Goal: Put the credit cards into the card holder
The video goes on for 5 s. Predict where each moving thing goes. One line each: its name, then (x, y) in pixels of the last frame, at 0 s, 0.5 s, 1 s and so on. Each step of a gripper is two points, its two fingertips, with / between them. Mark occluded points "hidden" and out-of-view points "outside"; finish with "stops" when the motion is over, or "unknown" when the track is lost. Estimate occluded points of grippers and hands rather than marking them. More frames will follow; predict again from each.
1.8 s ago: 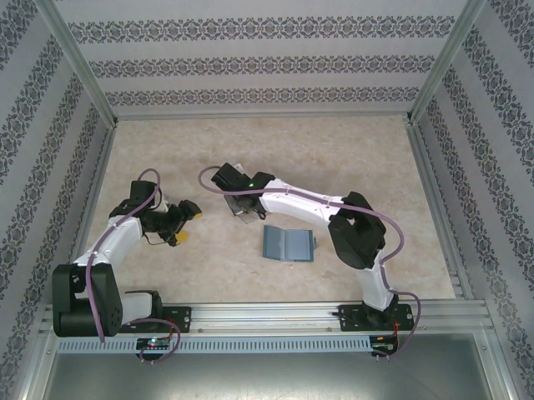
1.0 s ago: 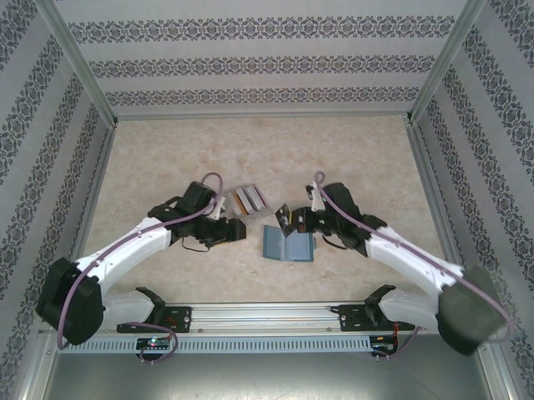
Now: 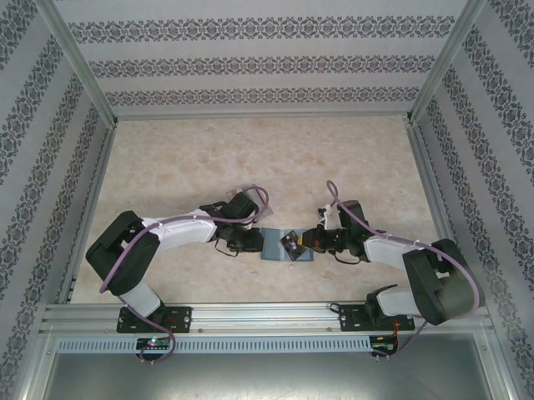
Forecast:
black credit card: (293, 245) (291, 244) (287, 243) (287, 243) (288, 241) (286, 241) (281, 242) (277, 243) stops
robot's right gripper: (299, 242)/(299, 242) (297, 242)/(298, 243) (293, 238)/(294, 238) (291, 241)/(295, 243) (294, 241)/(295, 242) (289, 242)/(293, 243) (290, 247)/(290, 247) (279, 247)/(283, 249) (286, 248)/(290, 249) (281, 247)/(285, 248) (288, 241)/(296, 243)

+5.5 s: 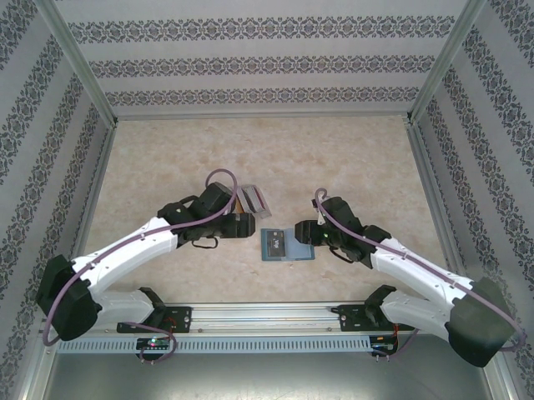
blue card holder: (288, 244) (288, 244) (288, 244) (288, 244) (285, 244) (275, 244) (275, 244) (275, 244) (276, 244) (278, 244) (281, 247)
black credit card: (276, 243) (276, 243) (276, 243) (276, 243) (274, 243) (264, 240) (264, 240) (264, 240) (265, 240) (266, 241) (269, 244)
robot's left gripper: (222, 227)/(250, 226) (216, 214)/(243, 209) (215, 224)/(243, 221) (211, 227)/(240, 225) (210, 226)/(239, 224) (203, 232)/(230, 224) (223, 241)/(241, 236) (235, 248)/(251, 246) (248, 246)/(255, 245) (251, 246)/(254, 245) (256, 252)/(258, 252)
robot's right gripper: (298, 230)/(311, 230) (310, 234)/(326, 233) (292, 250)/(309, 249) (287, 249)/(303, 249) (276, 249)/(290, 248) (253, 247)/(264, 246) (260, 234)/(275, 235) (273, 250)/(290, 257) (269, 247)/(285, 254) (266, 242)/(279, 248) (279, 244)/(296, 251)

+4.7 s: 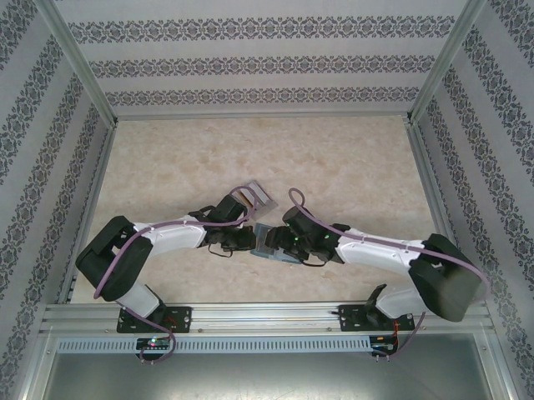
robot's left gripper: (253, 246)/(255, 246) (257, 252)/(258, 252) stops
robot's right gripper: (269, 242)/(284, 248) (280, 247)/(299, 254) (282, 249)/(301, 257) (279, 248)/(294, 254) (278, 244)/(291, 250) (291, 249)/(306, 256) (293, 254)/(301, 258) (292, 253)/(301, 256) (295, 254)/(306, 258) (294, 250)/(303, 253) (292, 248)/(299, 250)

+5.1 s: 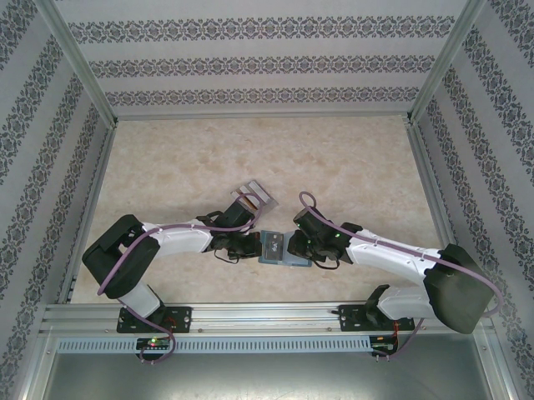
robot's left gripper: (260, 254)/(261, 254) (260, 254)/(261, 254) (260, 254)/(261, 254) (260, 254)/(261, 254) (260, 254)/(262, 254) (261, 255)/(263, 254) (261, 255)/(263, 255) (260, 255)/(265, 254) (247, 242)/(261, 240) (223, 209)/(244, 203) (238, 203)/(255, 195)
robot's right gripper: (292, 248)/(298, 250) (298, 249)/(305, 251) (303, 253)/(305, 254) (304, 255)/(306, 255) (300, 256)/(306, 257) (295, 254)/(306, 257) (287, 253)/(301, 256) (289, 254)/(304, 257) (299, 244)/(314, 246) (312, 230)/(327, 233) (319, 228)/(334, 231)

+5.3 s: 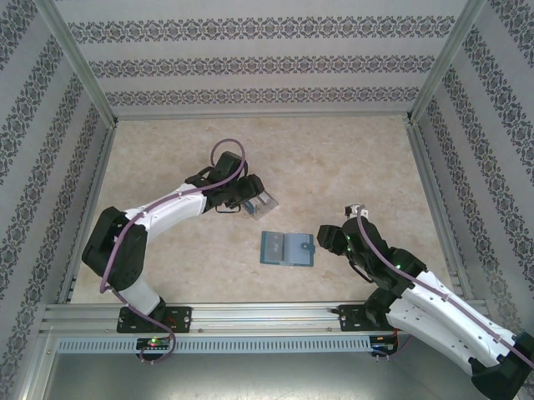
blue credit card: (247, 202) (253, 198) (254, 196) (256, 191) (263, 198) (272, 214) (281, 229) (287, 238) (292, 247) stops
clear plastic card stand: (255, 200) (262, 197) (264, 195) (271, 192) stops
robot's left gripper: (245, 197)/(259, 189) (252, 197)/(261, 192) (253, 194)/(259, 191) (256, 190)/(256, 190) (251, 195)/(251, 195) (267, 229)/(267, 229) (273, 228)/(274, 228) (257, 233)/(269, 232) (250, 250)/(259, 249) stops
robot's right gripper: (322, 230)/(337, 233) (322, 231)/(337, 234) (323, 231)/(338, 234) (322, 233)/(337, 236) (298, 235)/(311, 235) (282, 227)/(291, 227) (281, 232)/(283, 233) (289, 241)/(289, 242) (295, 249)/(296, 249) stops

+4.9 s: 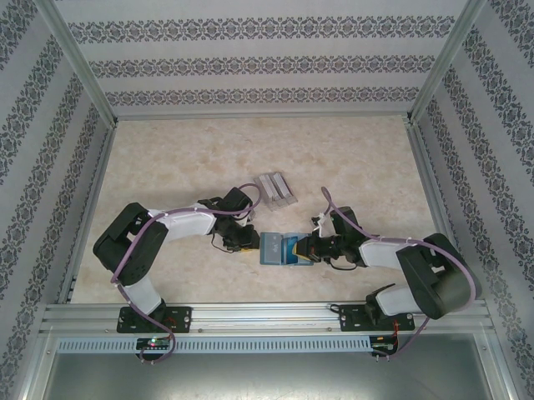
blue card holder: (287, 248) (287, 248) (287, 247) (287, 246) (288, 246) (294, 247) (302, 250) (310, 251) stops
black credit card: (274, 247) (274, 247) (274, 246) (274, 246) (275, 246) (281, 247) (289, 250) (296, 250) stops
blue credit card: (292, 250) (293, 248) (293, 246) (293, 244) (294, 243) (299, 245) (307, 247) (314, 248) stops
robot's left gripper: (253, 250)/(258, 249) (254, 249)/(258, 249) (255, 250)/(258, 249) (255, 250)/(258, 249) (256, 250)/(258, 249) (257, 250)/(259, 249) (268, 255)/(270, 255) (270, 257)/(273, 257) (280, 255)/(283, 255) (283, 260)/(286, 259) (284, 259)/(286, 259)
robot's right gripper: (293, 251)/(294, 252) (290, 246)/(293, 248) (291, 245)/(292, 246) (290, 242)/(291, 244) (288, 241)/(293, 244) (291, 243)/(299, 246) (299, 246)/(309, 249) (308, 250)/(318, 252) (314, 246)/(326, 248) (318, 250)/(327, 252) (317, 252)/(319, 252)

